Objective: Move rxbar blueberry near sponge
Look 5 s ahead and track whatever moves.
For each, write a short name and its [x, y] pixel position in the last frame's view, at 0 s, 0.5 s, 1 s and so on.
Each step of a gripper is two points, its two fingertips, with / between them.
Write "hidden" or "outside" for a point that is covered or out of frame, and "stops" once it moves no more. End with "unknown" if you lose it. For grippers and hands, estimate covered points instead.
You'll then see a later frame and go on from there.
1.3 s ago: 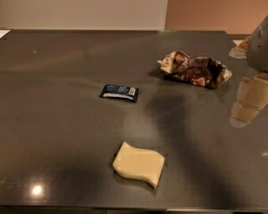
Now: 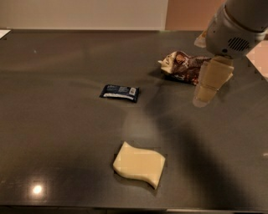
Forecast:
blue rxbar snack bar: [119, 93] [119, 93] [119, 93] [119, 93] [119, 93] [119, 93] [119, 93] [119, 93] [119, 93] [119, 93] [125, 94]
robot gripper: [199, 104]/[196, 43] [181, 96]/[177, 43] [166, 93]/[160, 45] [154, 92]/[146, 48] [145, 94]/[137, 52] [139, 97]/[132, 57] [130, 107]/[124, 70] [128, 107]/[123, 76] [127, 105]/[124, 82] [127, 99]/[125, 87] [133, 98]/[131, 88]

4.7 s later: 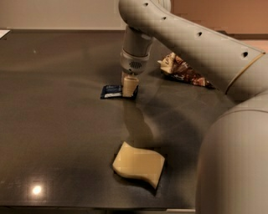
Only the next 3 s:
blue rxbar snack bar: [119, 92] [128, 95] [136, 97] [144, 106] [147, 117] [149, 123] [151, 130]
robot gripper: [127, 97]/[125, 87] [136, 99]/[133, 89] [145, 101]/[142, 90] [154, 111]/[149, 98] [159, 122]/[153, 107] [161, 129]/[155, 112] [164, 135]/[157, 118]

